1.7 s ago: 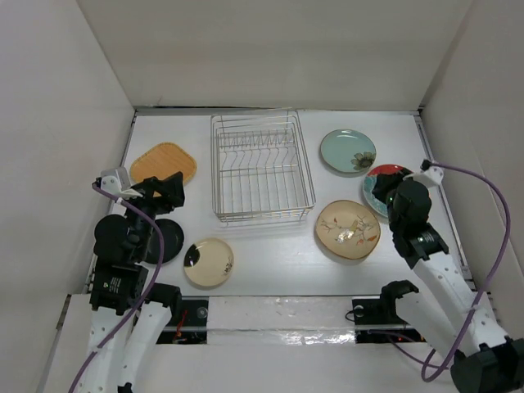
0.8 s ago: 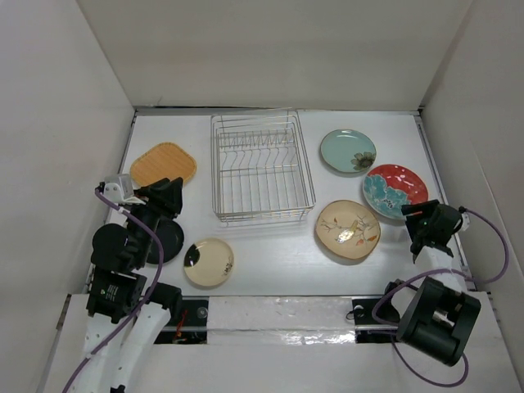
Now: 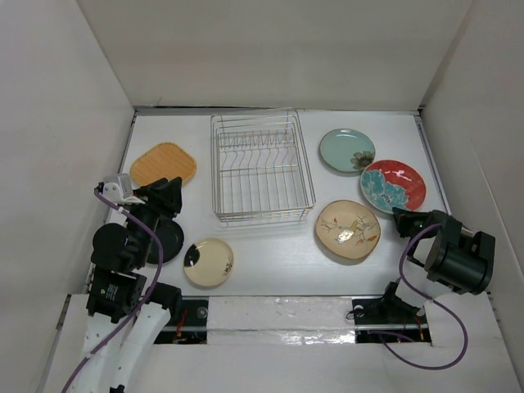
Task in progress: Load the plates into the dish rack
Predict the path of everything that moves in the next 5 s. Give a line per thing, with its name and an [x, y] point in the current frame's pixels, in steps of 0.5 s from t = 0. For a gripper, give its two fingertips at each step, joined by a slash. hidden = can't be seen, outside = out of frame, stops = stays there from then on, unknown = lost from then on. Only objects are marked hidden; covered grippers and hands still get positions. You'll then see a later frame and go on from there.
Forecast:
red and teal floral plate: [393, 187] [390, 162] [387, 137] [325, 125] [296, 124] [291, 128] [288, 133] stops
pale green flower plate: [347, 150] [347, 150] [347, 150] [347, 150] [347, 150] [347, 150] [347, 150] [347, 150] [347, 150] [346, 149] [349, 125]
robot's right gripper: [394, 209]/[394, 210] [407, 212]/[407, 212] [396, 156]/[396, 156] [319, 118]/[320, 118] [317, 123]/[318, 123] [304, 131]/[304, 131] [285, 138]/[295, 138] [352, 123]/[352, 123] [378, 160]/[386, 169] [360, 160]/[362, 164] [367, 165]/[367, 165]

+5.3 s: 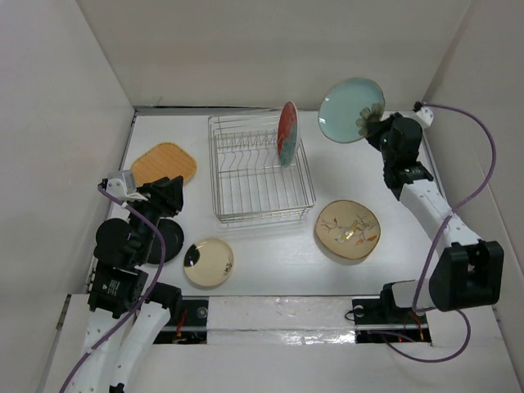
pale green flower plate: [351, 111] [281, 88] hidden hidden hidden [286, 137] stops
tan plate with bird pattern: [348, 229] [348, 229] [348, 229] [348, 229] [348, 229] [348, 229] [348, 229] [347, 228] [344, 221] [354, 208] [361, 181]
robot's right gripper: [370, 123]/[370, 123] [305, 90]/[305, 90] [297, 111]/[297, 111] [290, 129]/[290, 129] [290, 133]/[298, 132] [299, 122]/[311, 122] [376, 205]/[388, 215] [370, 222]/[383, 237] [368, 230]/[373, 236] [381, 217]/[382, 218] [392, 195]/[392, 195]

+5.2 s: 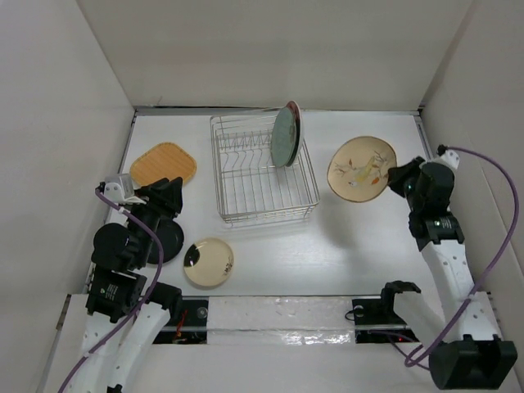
tan plate with bird pattern: [362, 170] [279, 109] [276, 115] [277, 121] [275, 132] [280, 135] stops
robot's left gripper: [167, 177]/[179, 176] [167, 177]/[179, 176] [167, 177]/[179, 176] [167, 177]/[179, 176] [167, 177]/[179, 176] [168, 177]/[180, 176] [168, 177]/[180, 176] [162, 176]/[164, 175] stops
robot's right gripper: [389, 168]/[389, 168] [309, 91]/[309, 91] [297, 99]/[297, 99] [292, 103]/[292, 103] [281, 114]/[281, 114] [290, 115]/[290, 115] [279, 108]/[301, 102] [203, 168]/[203, 168] [179, 206]/[186, 203] [174, 230]/[182, 227] [174, 233]/[174, 233]

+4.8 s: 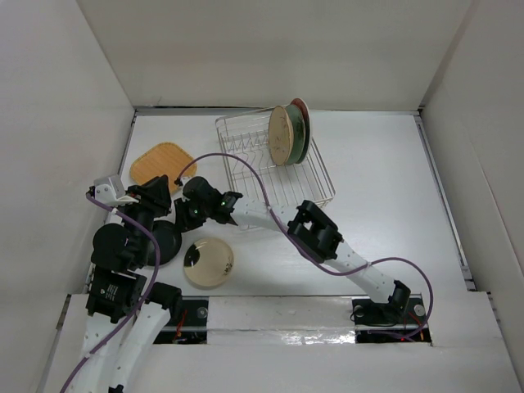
small black plate: [159, 242] [155, 239] [152, 192] [238, 132] hidden hidden [271, 144] hidden [271, 144] stops
robot's right gripper: [174, 232]/[177, 231] [174, 233]/[174, 233] [177, 178]/[177, 178] [267, 121]/[267, 121] [289, 111]/[289, 111] [286, 122]/[286, 122] [278, 137]/[278, 137] [275, 143]/[282, 140] [237, 237]/[237, 237] [226, 260]/[235, 260] [229, 260]/[229, 260]

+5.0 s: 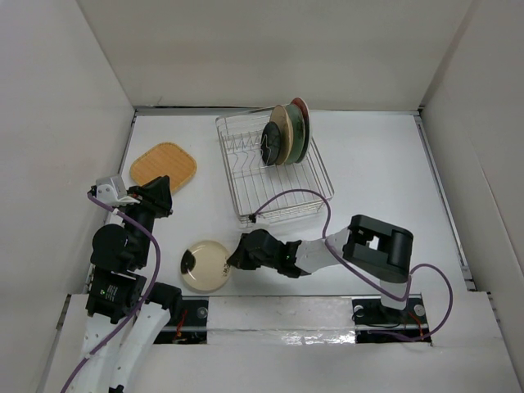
small cream plate with dark patch: [206, 265] [218, 203] [264, 127] hidden hidden hidden [263, 145] stops
robot's left gripper: [161, 176]/[166, 175] [161, 176]/[166, 175] [159, 177]/[165, 176] [160, 178]/[167, 177] [160, 178]/[167, 176] [163, 176]/[170, 174] [179, 170]/[189, 167] [161, 163]/[163, 161] [132, 199]/[137, 184] [136, 191]/[141, 179] [143, 180]/[144, 177]
robot's right gripper: [229, 260]/[229, 260] [235, 222]/[235, 222] [285, 128]/[285, 128] [284, 128]/[284, 128] [276, 133]/[276, 133] [270, 140]/[271, 140] [269, 145]/[276, 143] [270, 190]/[270, 190] [297, 189]/[298, 189] stops

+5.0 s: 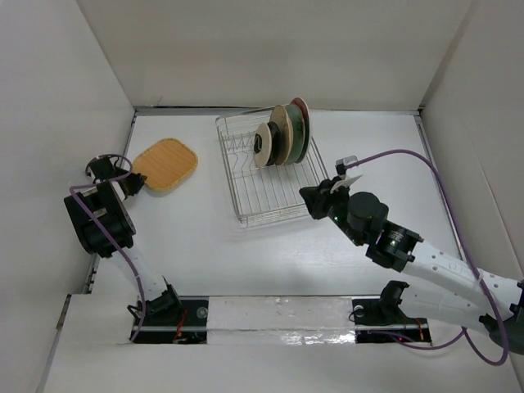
square woven bamboo plate: [165, 165] [164, 167] [168, 151] [218, 159] [234, 181] [231, 188] [259, 156] [262, 123] [261, 131] [257, 134] [253, 136]
robot's left gripper: [143, 180]/[144, 177] [141, 172]/[142, 169] [143, 156]/[144, 153] [183, 150]/[184, 149] [202, 162]/[203, 161] [199, 163]/[201, 162] [180, 152]/[192, 149] [212, 166]/[220, 167] [199, 172]/[210, 174] stops
robot's right gripper: [301, 188]/[301, 188] [297, 190]/[299, 189] [271, 191]/[287, 185] [260, 152]/[282, 146] [250, 162]/[258, 157] [253, 168]/[253, 167] [274, 139]/[275, 139] [273, 106]/[275, 106] [269, 114]/[270, 113] [263, 115]/[264, 115] [257, 124]/[258, 124]

